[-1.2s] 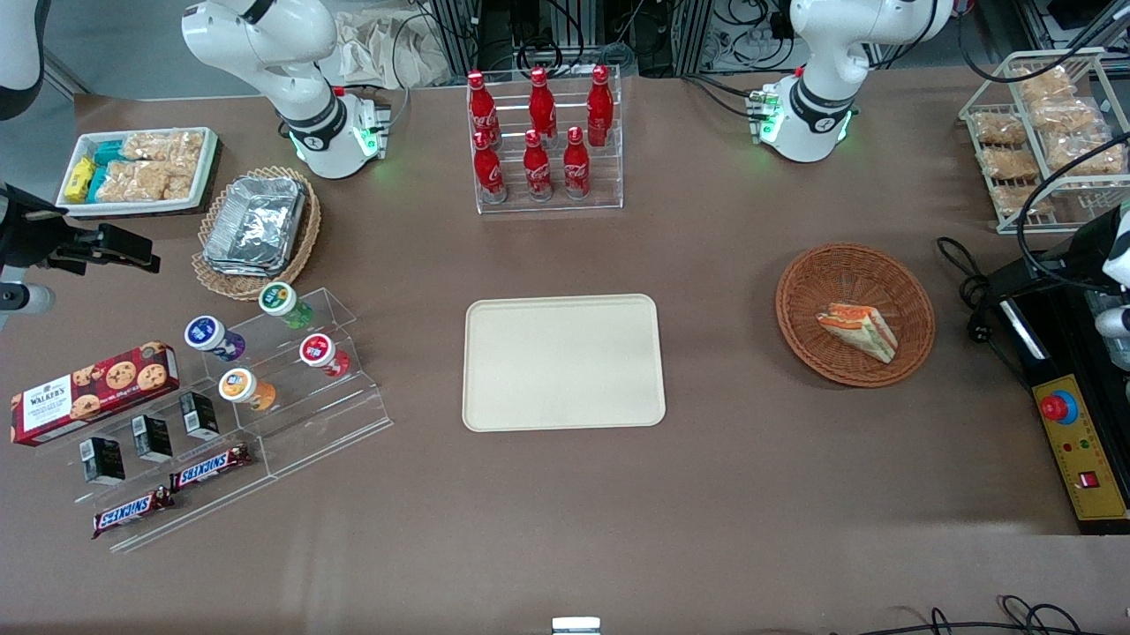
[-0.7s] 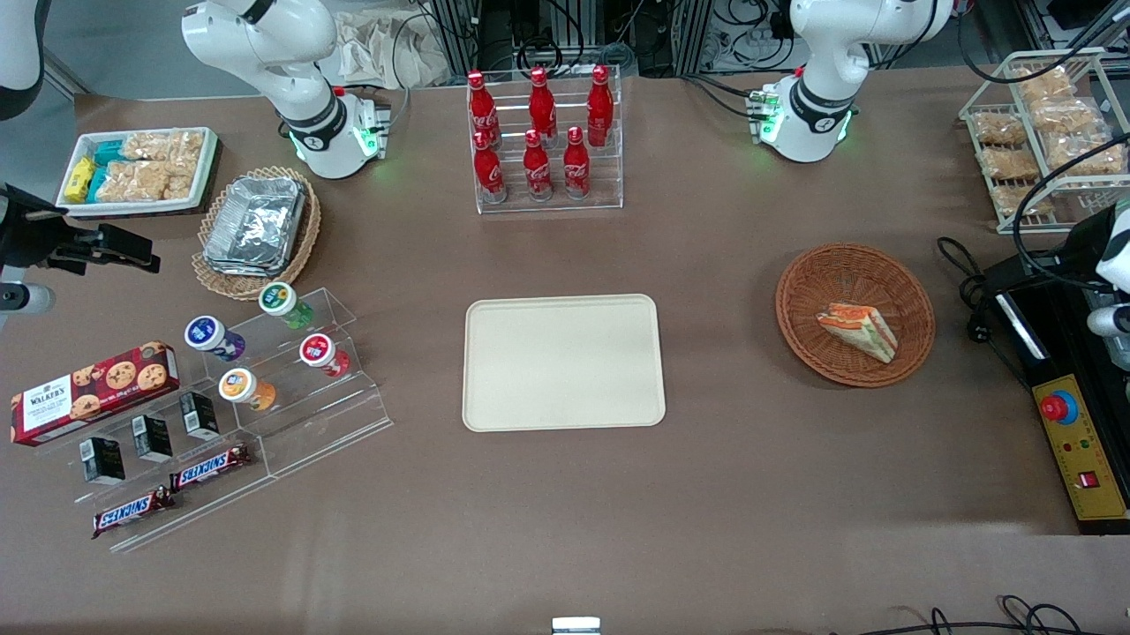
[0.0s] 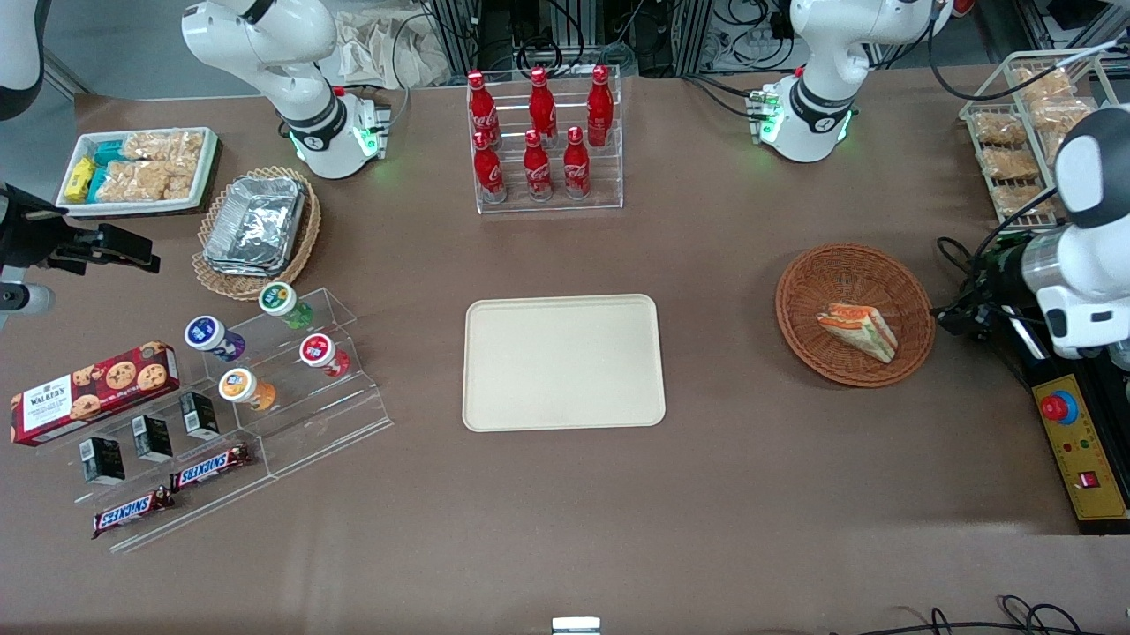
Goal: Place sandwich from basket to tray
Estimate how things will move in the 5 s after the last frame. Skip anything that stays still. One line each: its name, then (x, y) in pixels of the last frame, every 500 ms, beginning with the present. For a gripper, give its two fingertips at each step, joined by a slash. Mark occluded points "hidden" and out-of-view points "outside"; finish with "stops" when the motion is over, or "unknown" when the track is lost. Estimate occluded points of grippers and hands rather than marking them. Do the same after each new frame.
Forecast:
wrapped triangular sandwich: (860, 330) (860, 330) (860, 330) (860, 330) (860, 330) (860, 330) (861, 324) (862, 314) (860, 304) (849, 292) (801, 306)
gripper: (939, 315)/(973, 269) (904, 325)/(922, 278) (884, 332)/(896, 285) (875, 342)/(886, 296) (873, 346)/(883, 301) (861, 351)/(872, 307) (855, 342)/(861, 319) (857, 334)/(860, 320) (875, 304)/(878, 294) (857, 276)/(865, 268) (775, 272)/(788, 270)

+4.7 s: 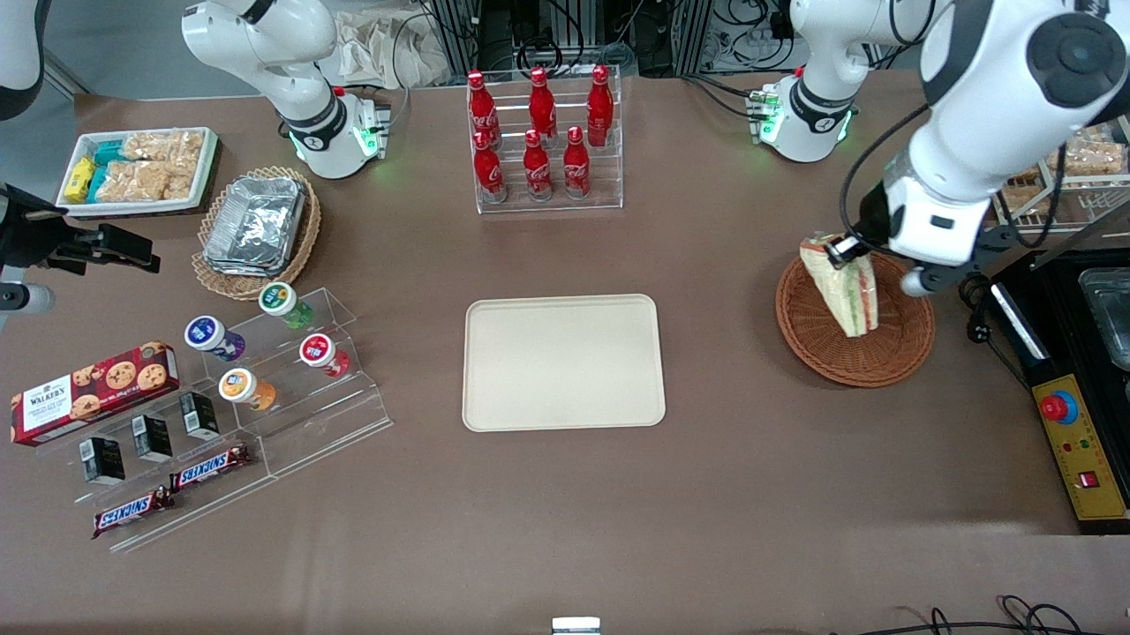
wrapped triangular sandwich: (844, 288) (771, 318) (699, 349) (651, 369) (639, 372) stops
gripper: (833, 267)/(844, 261) (728, 283)/(741, 283) (666, 324)/(677, 325) (647, 349)/(657, 348) (635, 352)/(644, 352) (630, 360)/(660, 356) (625, 366)/(669, 358) (629, 361)/(675, 354) (714, 350)/(767, 335) (870, 333)/(931, 317) (964, 297)/(1030, 283)

